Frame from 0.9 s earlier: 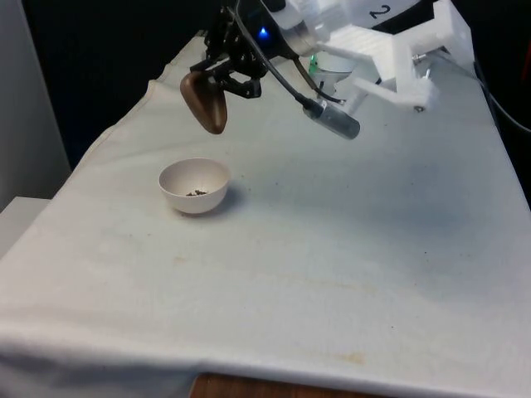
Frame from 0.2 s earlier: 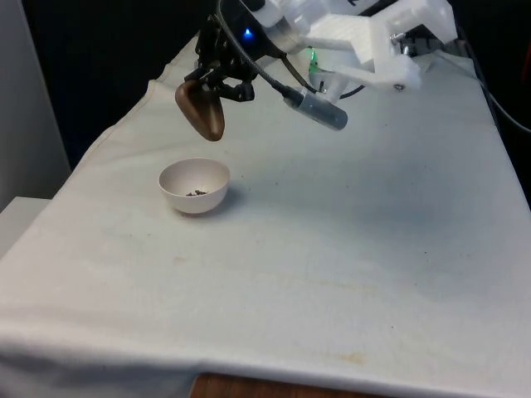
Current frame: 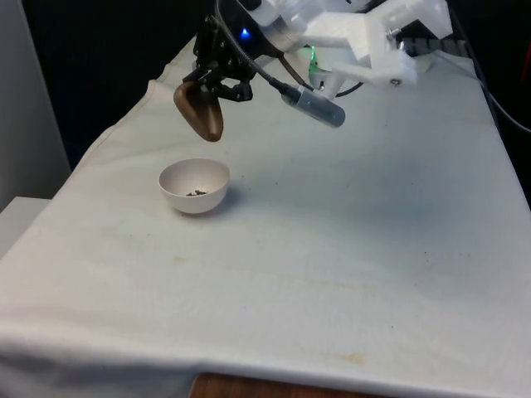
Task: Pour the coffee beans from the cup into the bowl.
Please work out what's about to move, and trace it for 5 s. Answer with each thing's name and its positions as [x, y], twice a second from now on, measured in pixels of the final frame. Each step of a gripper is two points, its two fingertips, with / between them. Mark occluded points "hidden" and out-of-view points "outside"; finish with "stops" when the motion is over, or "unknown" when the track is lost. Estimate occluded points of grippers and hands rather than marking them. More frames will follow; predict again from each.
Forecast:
brown wooden cup: [199, 110] [197, 114] [201, 121] [204, 128] [207, 135] [213, 143] [219, 149] [225, 156] [235, 165] [246, 177] [258, 188]
black two-finger gripper: [183, 80]/[192, 89] [181, 85]/[190, 92] [182, 93]/[192, 100] [184, 101]/[194, 107] [185, 109]/[196, 115] [188, 119]/[200, 124] [193, 127]/[204, 132] [198, 136]/[210, 141] [206, 149]/[218, 153] [216, 163]/[228, 166] [226, 177]/[238, 180]

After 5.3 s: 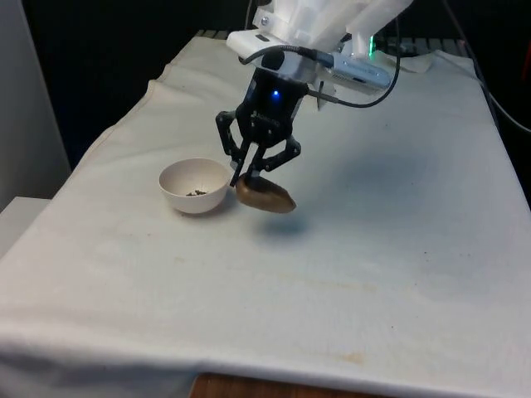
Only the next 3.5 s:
brown wooden cup: [265, 194] [276, 204] [288, 214] [295, 224] [293, 236] stops
black two-finger gripper: [232, 185]/[245, 187] [243, 198]/[257, 199] [255, 210]/[269, 210] [261, 216]/[282, 217] [255, 214]/[295, 221] [241, 196]/[303, 207] [230, 170]/[295, 183] [224, 147]/[291, 162]

